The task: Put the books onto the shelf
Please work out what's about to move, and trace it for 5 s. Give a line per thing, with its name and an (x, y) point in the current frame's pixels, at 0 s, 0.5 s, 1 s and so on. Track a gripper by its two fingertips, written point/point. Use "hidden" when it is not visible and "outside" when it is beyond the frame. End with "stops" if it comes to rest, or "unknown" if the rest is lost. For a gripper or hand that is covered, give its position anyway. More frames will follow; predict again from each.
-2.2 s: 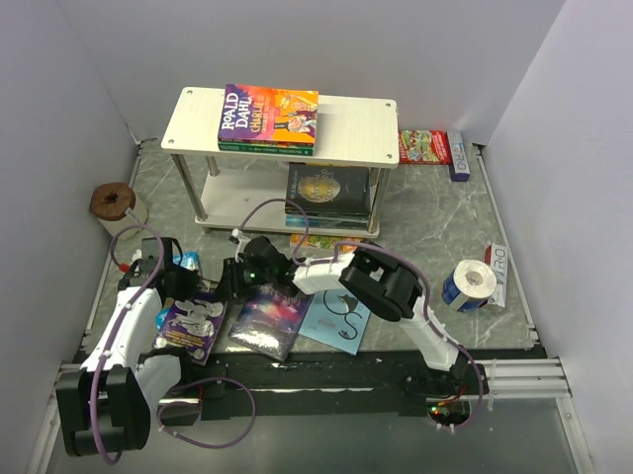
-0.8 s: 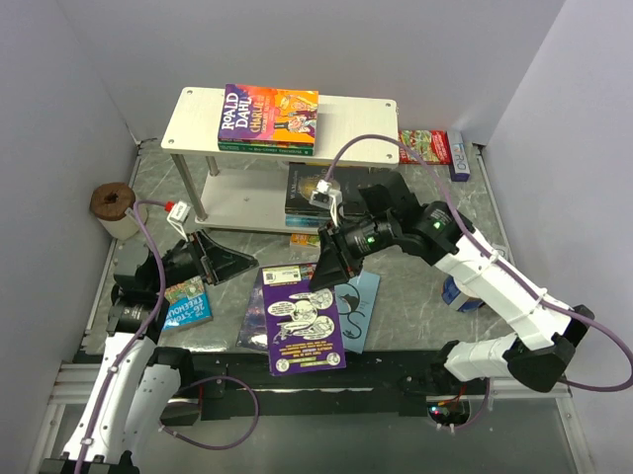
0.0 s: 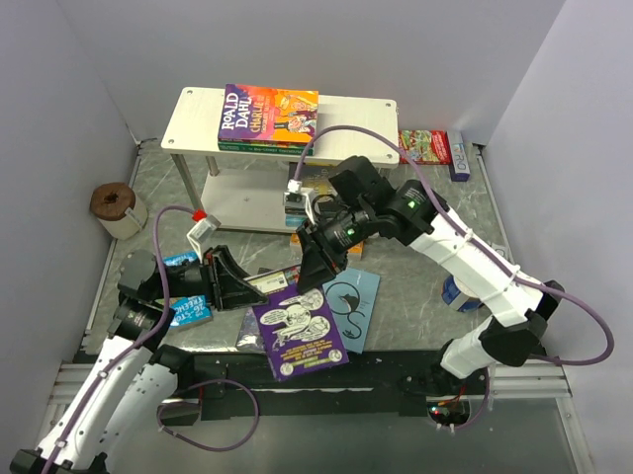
purple paperback book: (297, 323) (292, 295) (283, 254) (247, 183) (240, 155) (243, 144) (245, 137) (247, 136) (259, 123) (276, 104) (277, 99)
robot's left gripper: (270, 293)/(269, 296) (266, 285)/(266, 288) (245, 243)/(246, 245) (206, 191)/(205, 191) (197, 168)/(194, 167) (201, 157)/(199, 157) (205, 152)/(204, 150) (206, 151)/(204, 151) (217, 138)/(216, 131) (213, 140)/(229, 126) (168, 170)/(190, 145)
robot's right gripper: (298, 289)/(300, 285) (300, 282)/(312, 266) (352, 248)/(381, 227) (331, 256)/(346, 243) (309, 216)/(318, 204) (286, 162)/(305, 153) (294, 180)/(315, 172) (289, 165)/(306, 161) (297, 130)/(299, 129) (317, 109)/(319, 111) (316, 97)/(318, 99)

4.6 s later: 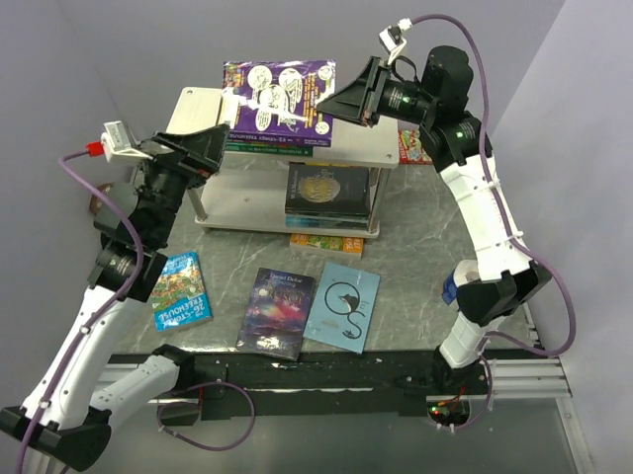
robot's left gripper: (206, 139)/(225, 124) (165, 171)/(187, 146) (170, 174)/(194, 150) (174, 174)/(198, 150) (170, 169)/(195, 146) (187, 123)/(208, 106) (213, 117)/(230, 106) (221, 113)/(234, 103) (224, 111)/(236, 103) (225, 115)/(236, 107) (219, 115)/(231, 107)
robot's right gripper: (318, 106)/(320, 108) (315, 99)/(318, 101) (317, 103)/(320, 105) (315, 102)/(326, 111) (341, 91)/(361, 103) (337, 115)/(358, 118) (326, 121)/(346, 124) (322, 121)/(340, 125) (322, 119)/(333, 121) (316, 116)/(326, 118) (310, 116)/(319, 118)

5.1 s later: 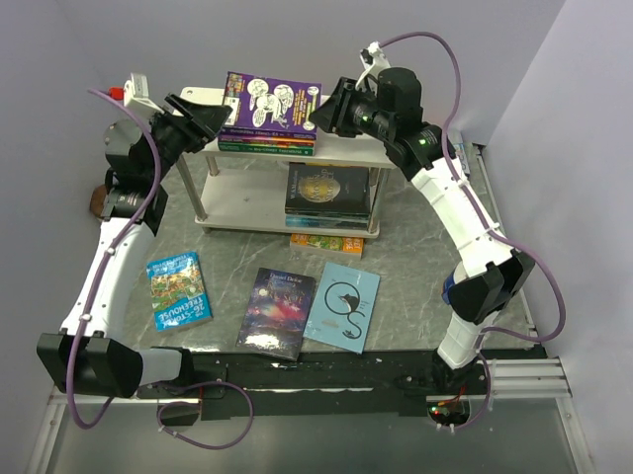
light blue book: (342, 307) (342, 307) (342, 307) (342, 307) (342, 307) (341, 307) (340, 307) (337, 308) (321, 317) stops
dark glossy book: (276, 313) (276, 313) (276, 313) (276, 313) (276, 313) (276, 313) (275, 313) (274, 314) (263, 313) stops
robot's left gripper: (217, 116)/(230, 107) (215, 119)/(229, 109) (194, 115)/(214, 100) (185, 153)/(195, 144) (189, 250)/(203, 234) (219, 294)/(234, 270) (239, 306)/(259, 287) (283, 303)/(303, 294) (292, 312)/(314, 306) (279, 300)/(302, 293) (289, 317)/(309, 312)
robot's right gripper: (309, 117)/(318, 118) (307, 118)/(317, 119) (311, 118)/(333, 121) (337, 170)/(344, 169) (328, 290)/(346, 285) (338, 284)/(364, 284) (359, 296)/(384, 308) (351, 299)/(374, 312) (328, 324)/(350, 334) (333, 345)/(355, 356) (316, 346)/(337, 357)

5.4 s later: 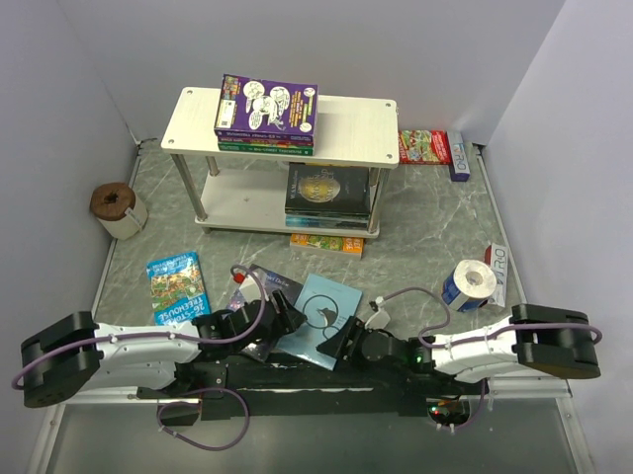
light blue book: (318, 322) (316, 327) (315, 327) (320, 327) (320, 334) (315, 339) (305, 316) (294, 270) (296, 238) (306, 215) (312, 197)
robot's left gripper: (288, 322)/(305, 317) (275, 322)/(294, 317) (266, 314)/(285, 309) (273, 314)/(284, 315) (273, 312)/(285, 320) (280, 322)/(280, 323) (281, 302)/(281, 302) (252, 262)/(253, 261) (267, 238)/(268, 237) (275, 207)/(275, 206) (286, 188)/(286, 187)
robot's right gripper: (318, 348)/(331, 355) (321, 349)/(326, 349) (341, 347)/(344, 345) (353, 338)/(356, 337) (351, 335)/(353, 334) (350, 339)/(351, 337) (359, 289)/(381, 283) (366, 279)/(389, 279) (362, 276)/(382, 275) (364, 269)/(386, 269) (368, 264)/(392, 264)

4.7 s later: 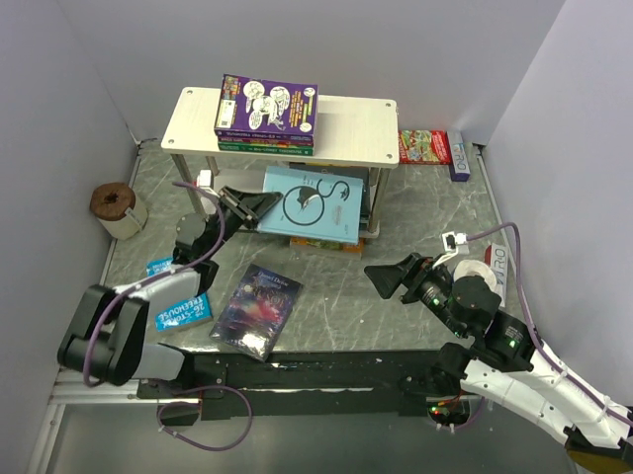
light blue book: (311, 204) (313, 191) (316, 182) (319, 179) (320, 177) (320, 177) (316, 178) (313, 178) (315, 179) (322, 181) (324, 183)
robot's left gripper: (280, 194)/(280, 193) (288, 187)/(288, 185) (286, 170)/(286, 169) (290, 174)/(291, 172) (293, 176)/(297, 169) (289, 178)/(296, 168) (279, 189)/(289, 178) (270, 190)/(281, 179) (279, 185)/(283, 181) (286, 188)/(289, 184) (288, 187)/(291, 183)

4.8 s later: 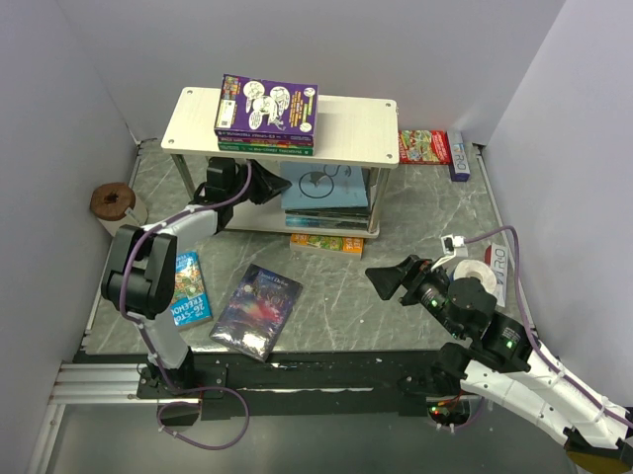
robot's left gripper: (287, 187)/(290, 184) (286, 192)/(296, 183) (266, 196)/(278, 185) (258, 201)/(264, 195) (263, 187)/(265, 184) (265, 184)/(267, 182) (270, 176)/(271, 175) (277, 176)/(278, 176) (284, 171)/(284, 170) (274, 167)/(275, 166) (276, 172)/(277, 172)
robot's right gripper: (367, 269)/(391, 269) (367, 269)/(391, 270) (381, 254)/(410, 260) (416, 231)/(416, 231) (399, 211)/(399, 211) (407, 193)/(407, 193) (401, 192)/(401, 192) (398, 196)/(398, 196) stops

